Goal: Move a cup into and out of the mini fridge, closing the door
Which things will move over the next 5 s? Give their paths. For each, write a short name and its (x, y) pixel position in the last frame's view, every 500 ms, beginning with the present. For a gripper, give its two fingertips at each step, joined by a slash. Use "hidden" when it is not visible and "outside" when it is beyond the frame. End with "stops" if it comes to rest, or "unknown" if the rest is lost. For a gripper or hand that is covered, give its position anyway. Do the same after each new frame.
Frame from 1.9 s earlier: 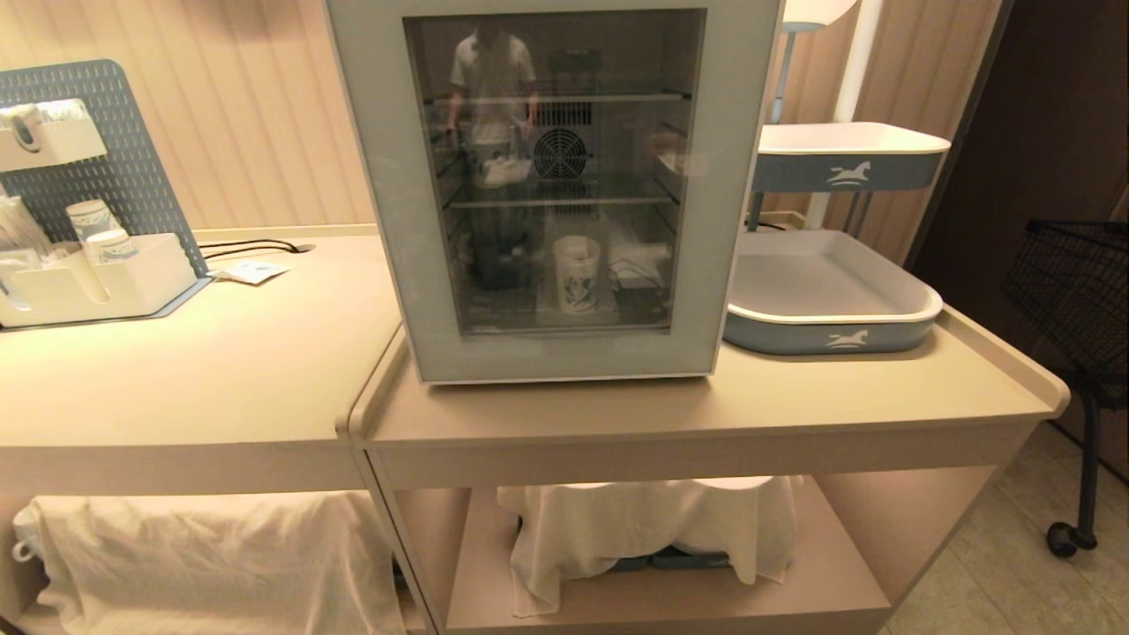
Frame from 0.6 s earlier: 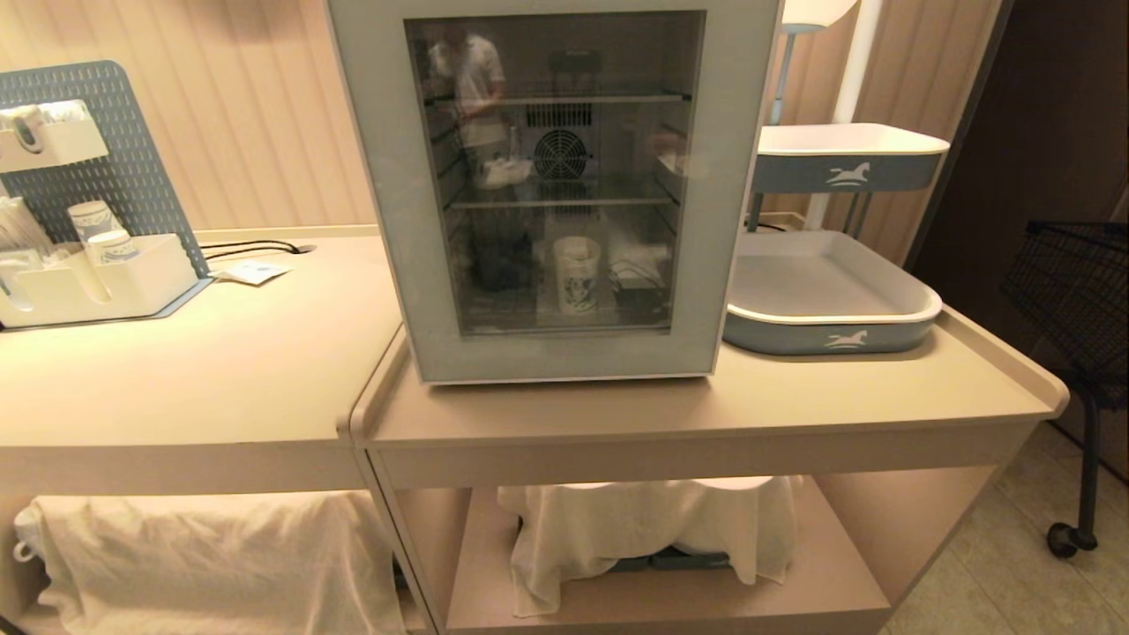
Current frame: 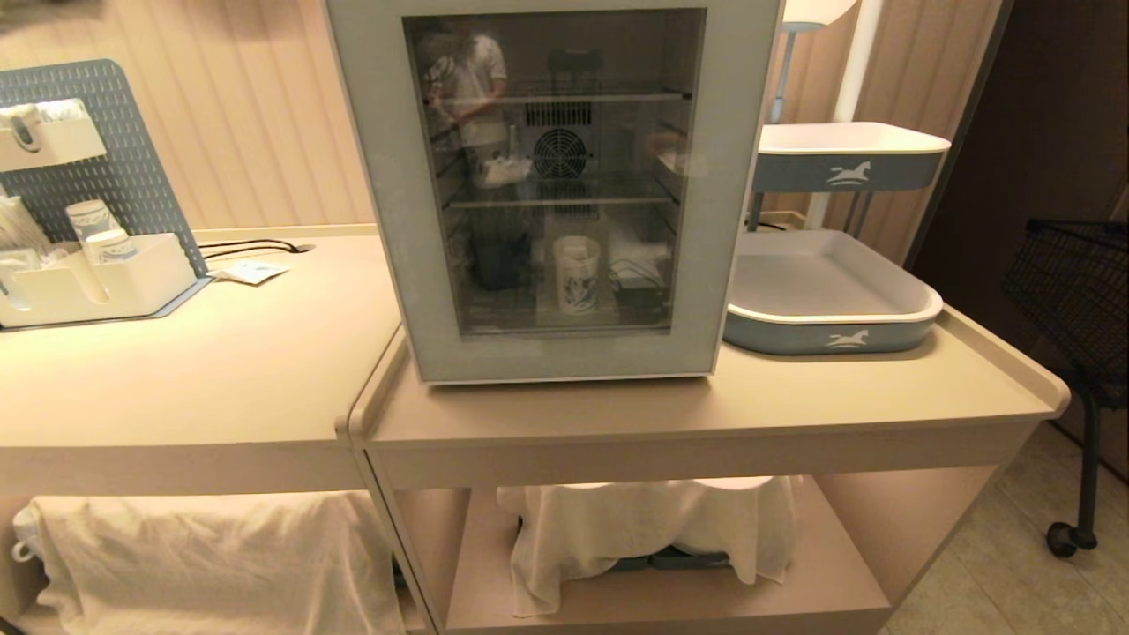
robot's left gripper: outside (283, 209)/(285, 209) (317, 245)/(329, 241) (337, 225)/(371, 218) (352, 225)/(391, 219) (354, 211)/(396, 207) (362, 190)/(406, 189) (373, 169)/(420, 176) (397, 161)/(444, 168) (404, 162)/(450, 164) (395, 174)/(440, 175)

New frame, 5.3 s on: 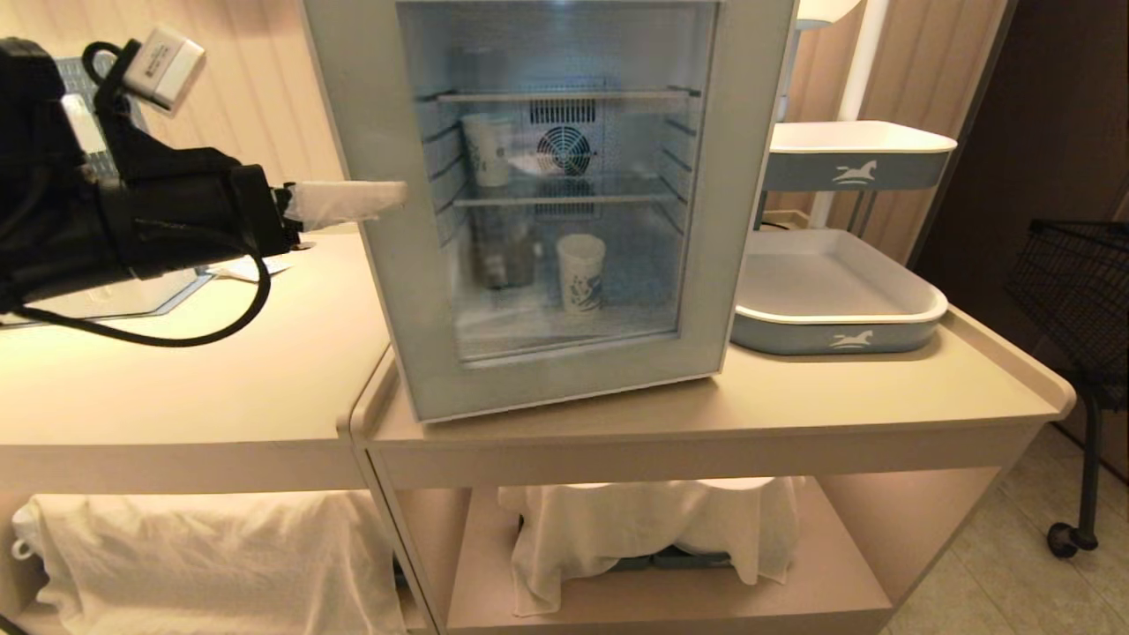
glass mini fridge door: (559, 189) (559, 211) (566, 223) (574, 230) (582, 236) (680, 252) (778, 268) (860, 279) (907, 275) (933, 267) (926, 265)
robot's left gripper: (382, 183)/(426, 184) (344, 290)/(371, 306) (279, 300)/(305, 324) (311, 275)/(314, 276) (407, 229)/(410, 230) (521, 258)/(525, 258) (589, 228)/(594, 226) (685, 277)/(692, 276) (806, 370)/(815, 372) (888, 447)/(897, 450) (501, 351)/(506, 352)

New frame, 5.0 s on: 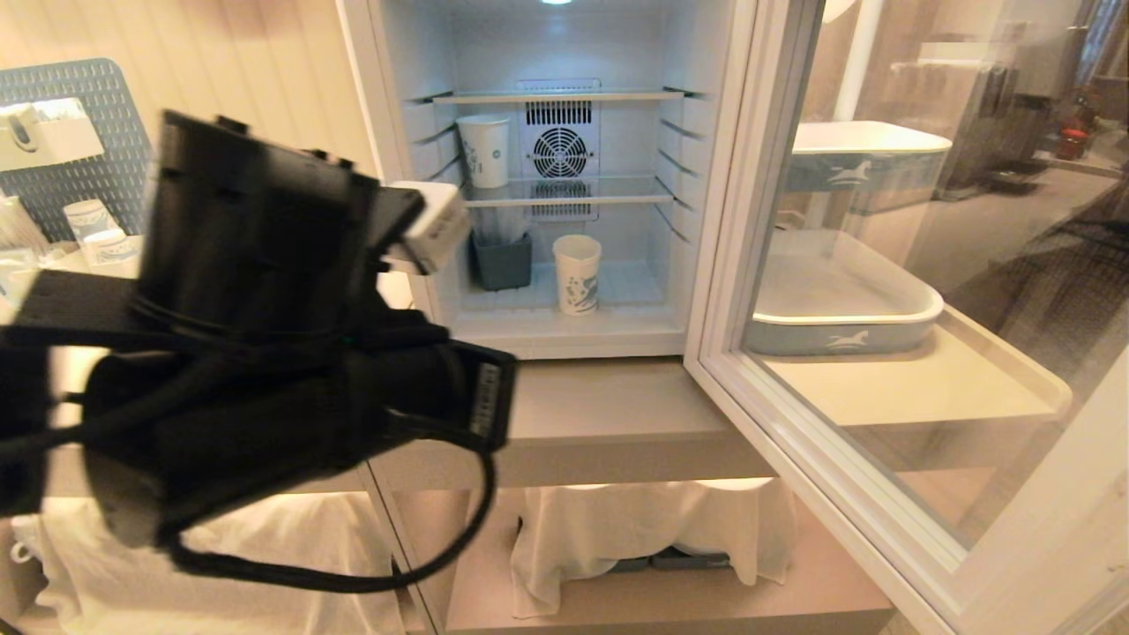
glass mini fridge door: (926, 265) (926, 265) (926, 265) (926, 265) (891, 231) (890, 208) (937, 208) (990, 204) (1043, 198) (1093, 195) (1105, 194)
white patterned paper cup: (577, 273) (577, 273) (577, 273) (577, 273) (575, 259) (592, 248) (632, 247) (688, 245) (747, 244) (808, 243) (822, 243)
robot's left gripper: (501, 351)/(506, 352) (80, 469)/(85, 470) outside outside stops

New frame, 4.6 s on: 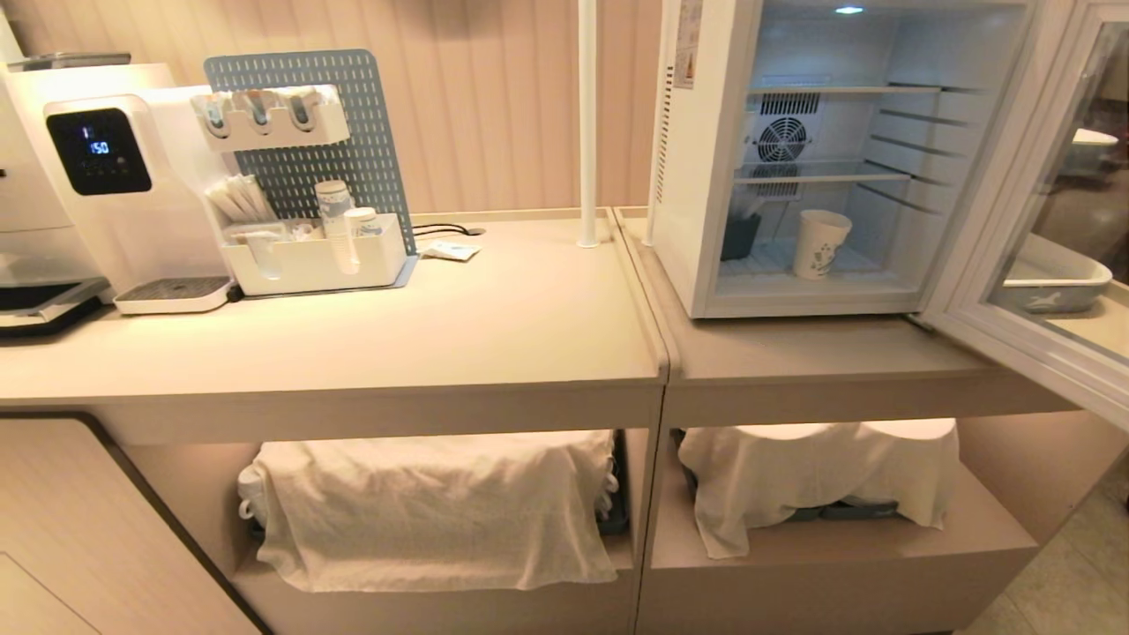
robot's right gripper: outside outside outside (867, 326)/(869, 327) (866, 286)/(868, 286) (842, 292)/(867, 293) (805, 280)/(856, 280) (795, 264)/(854, 262) (795, 259)/(857, 255) (789, 256)/(851, 253) (787, 254)/(848, 252)

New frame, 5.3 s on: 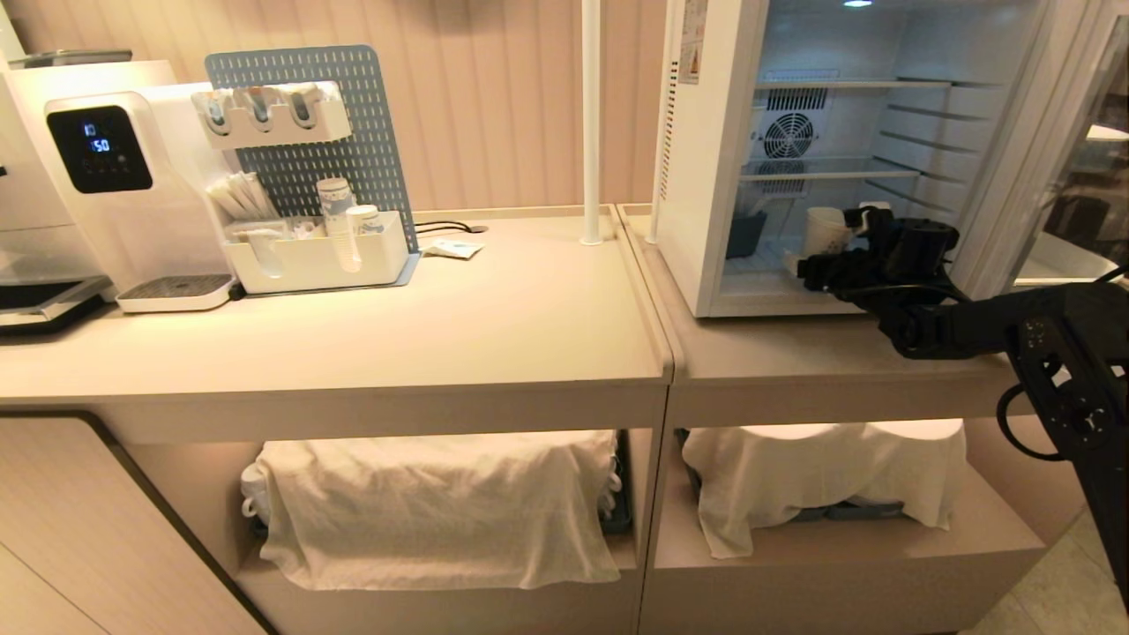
glass mini fridge door: (1110, 190) (1110, 190) (1110, 190) (1110, 190) (1109, 191) (1108, 192) (1106, 194) (1106, 194) (1108, 194) (1119, 207) (1112, 268)
white patterned paper cup: (826, 242) (826, 242) (825, 241) (828, 232) (880, 222) (1064, 328) hidden hidden hidden hidden hidden
robot's right gripper: (787, 257)/(848, 255) (787, 259)/(842, 257) (796, 257)/(831, 255) (802, 252)/(831, 250) (844, 225)/(878, 222) (1009, 347)/(1061, 339) outside outside stops

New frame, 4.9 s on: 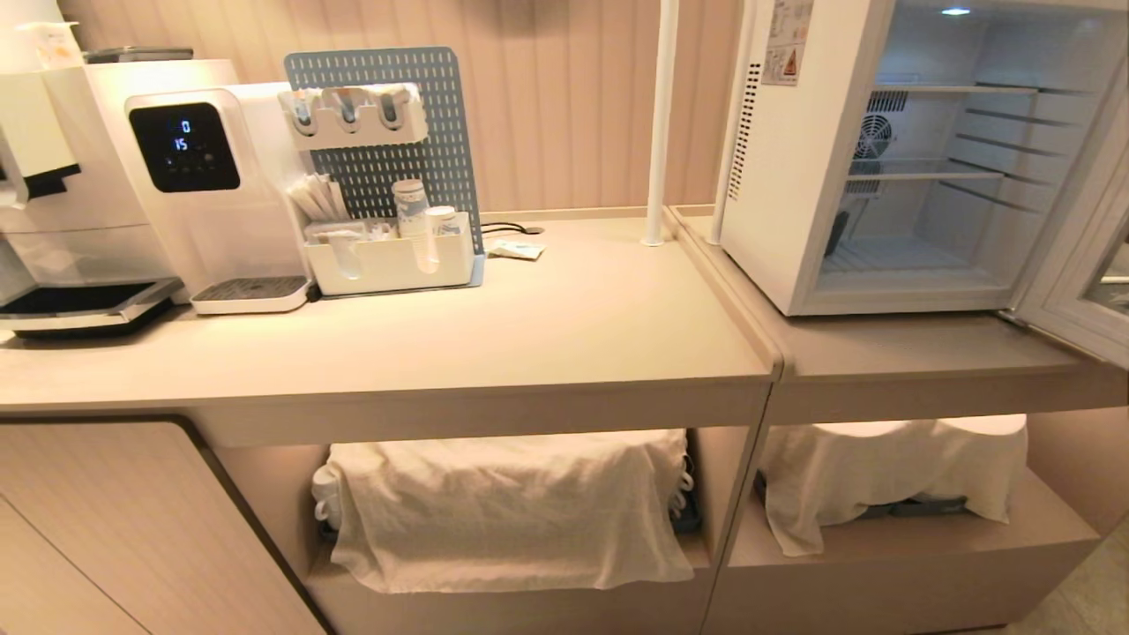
glass mini fridge door: (1115, 265) (1111, 288) (1120, 300) hidden hidden hidden hidden hidden hidden hidden hidden
white patterned paper cup: hidden hidden hidden hidden hidden hidden (919, 180) (833, 222) (734, 270) (727, 285) (725, 289)
robot's right gripper: outside outside outside outside outside outside (913, 199)/(953, 211) (754, 267)/(785, 268) (718, 286)/(744, 284) (711, 300)/(736, 298) (702, 309)/(736, 305)

